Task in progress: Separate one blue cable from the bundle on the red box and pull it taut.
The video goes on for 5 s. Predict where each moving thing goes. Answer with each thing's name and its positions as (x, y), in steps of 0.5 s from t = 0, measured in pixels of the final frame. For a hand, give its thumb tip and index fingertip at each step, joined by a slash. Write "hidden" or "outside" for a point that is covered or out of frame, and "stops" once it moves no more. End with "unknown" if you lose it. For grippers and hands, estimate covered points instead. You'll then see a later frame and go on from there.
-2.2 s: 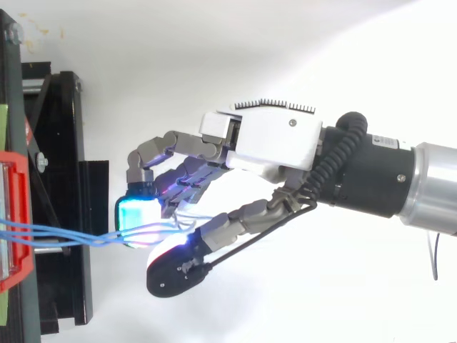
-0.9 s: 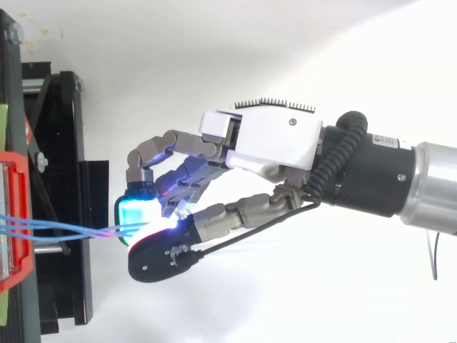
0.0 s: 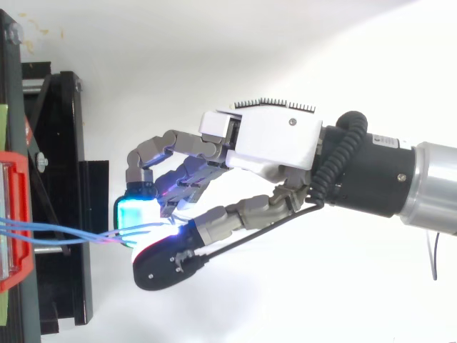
blue cable: (100, 238) (100, 237) (100, 240) (99, 243) (97, 245) (97, 242) (97, 239) (97, 239) (97, 239) (100, 237) (116, 223)
blue cable: (96, 241) (96, 240) (95, 246) (92, 253) (89, 254) (89, 252) (89, 251) (88, 250) (88, 249) (88, 247) (90, 239)
robot hand: (134, 262)/(136, 242) (122, 239)/(136, 239) (125, 246)/(136, 239) (130, 253)/(135, 239) (131, 257)/(134, 241) (117, 222)/(135, 236) (117, 224)/(136, 236) (119, 227)/(136, 235) (119, 232)/(136, 237) (123, 234)/(141, 238) (152, 227)/(168, 230)

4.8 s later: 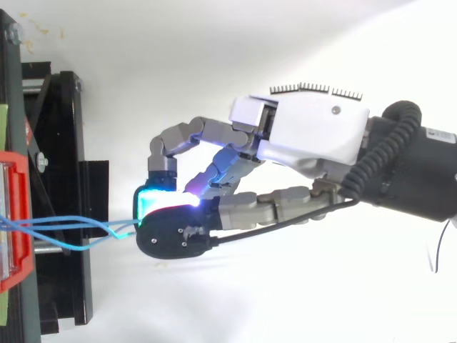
blue cable: (109, 230) (127, 213) (133, 220) (123, 231) stops
blue cable: (97, 224) (94, 234) (81, 225) stops
blue cable: (90, 246) (90, 229) (79, 225) stops
robot hand: (138, 230)/(155, 234) (173, 222)/(186, 224) (185, 226)/(189, 227) (171, 243)/(170, 236) stops

